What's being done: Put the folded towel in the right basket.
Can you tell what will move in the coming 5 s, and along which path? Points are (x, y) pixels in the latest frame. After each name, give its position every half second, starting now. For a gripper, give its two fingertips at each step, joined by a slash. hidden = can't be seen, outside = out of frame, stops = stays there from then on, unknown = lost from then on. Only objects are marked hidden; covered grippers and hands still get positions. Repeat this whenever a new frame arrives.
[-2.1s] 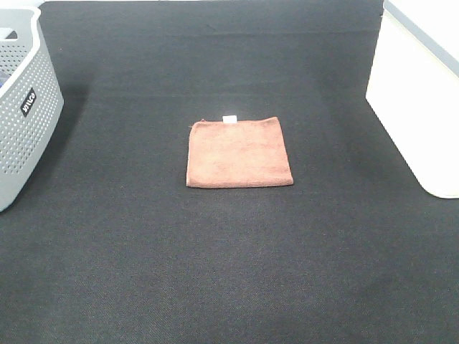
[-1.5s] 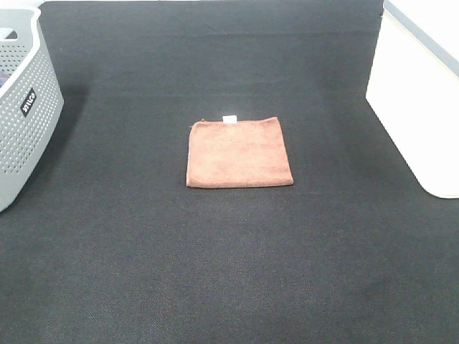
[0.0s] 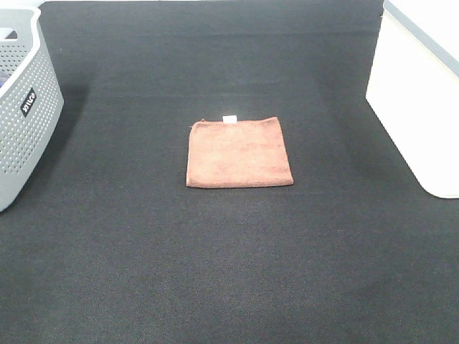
black robot gripper: outside outside outside outside outside outside outside (319, 53)/(364, 51) (277, 102)/(316, 106) (268, 130)/(301, 139) (266, 139)/(289, 143)

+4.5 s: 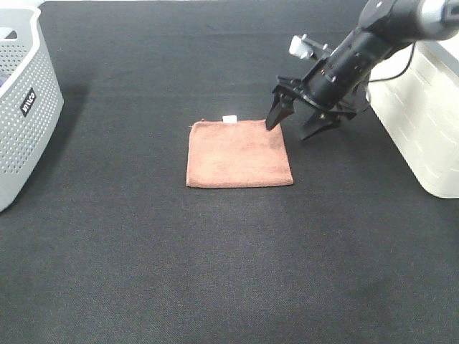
folded orange towel: (239, 153) (238, 153) (238, 153) (249, 130) (270, 91) (284, 45) (360, 14) (434, 17) (442, 26) hidden hidden
black robot gripper: (268, 129)/(302, 139) (266, 138)/(290, 143) (265, 147)/(277, 147) (267, 118)/(274, 117) (271, 63)/(277, 62) outside outside outside outside outside outside

